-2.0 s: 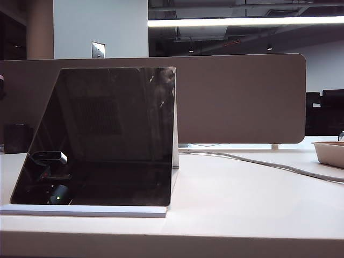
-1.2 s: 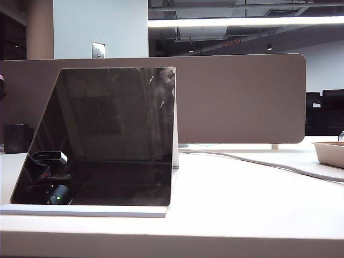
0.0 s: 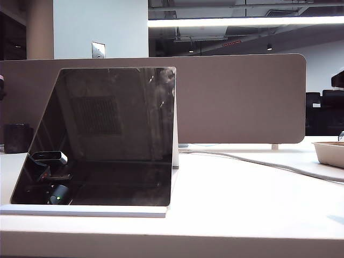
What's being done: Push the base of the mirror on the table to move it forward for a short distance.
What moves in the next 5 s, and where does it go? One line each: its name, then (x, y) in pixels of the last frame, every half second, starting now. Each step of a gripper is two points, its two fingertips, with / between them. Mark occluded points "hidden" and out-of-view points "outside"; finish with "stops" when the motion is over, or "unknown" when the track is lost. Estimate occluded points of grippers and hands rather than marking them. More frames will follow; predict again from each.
robot's left gripper: outside outside outside (49, 103)/(49, 103) (58, 144)/(59, 144) (79, 158)/(80, 158) (86, 180)/(86, 180) (91, 199)/(91, 199) (103, 210)/(103, 210) (98, 211)/(98, 211) (87, 205)/(87, 205)

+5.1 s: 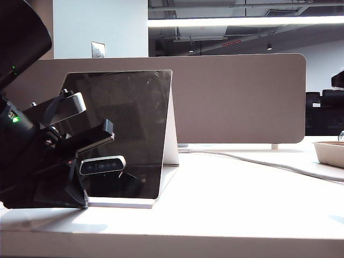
square mirror with white stand: (99, 139) (101, 138) (104, 137) (106, 136) (111, 134) (117, 133) (127, 131) (141, 130) (146, 129) stops
robot's left gripper: (86, 203)/(86, 203) (90, 198)/(90, 198) (97, 183)/(97, 183) (100, 183)/(100, 183) (105, 174)/(105, 174) (103, 178)/(103, 178) (127, 173)/(128, 173) (141, 170)/(141, 170) (145, 166)/(145, 166) (151, 164)/(151, 164) (150, 165)/(150, 165)

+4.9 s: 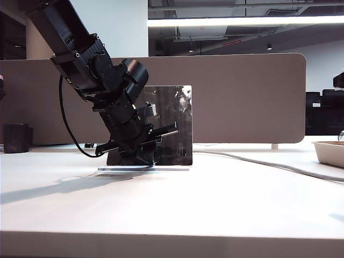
robot's left gripper: (150, 164)/(150, 164) (138, 165)/(138, 165) (134, 149)/(134, 149) (124, 119)/(124, 119) (64, 79)/(65, 79) outside outside outside outside outside outside

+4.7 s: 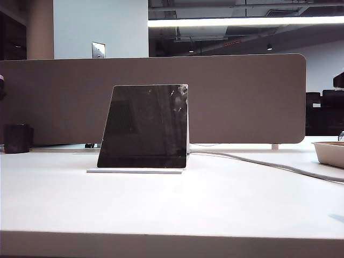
robot's right gripper: (337, 81)/(337, 81) (337, 81)/(337, 81) (337, 81)/(337, 81) (337, 81)/(337, 81) (337, 81)/(337, 81) (337, 81)/(337, 81) (337, 81)/(337, 81) (337, 81)/(337, 81) outside outside outside

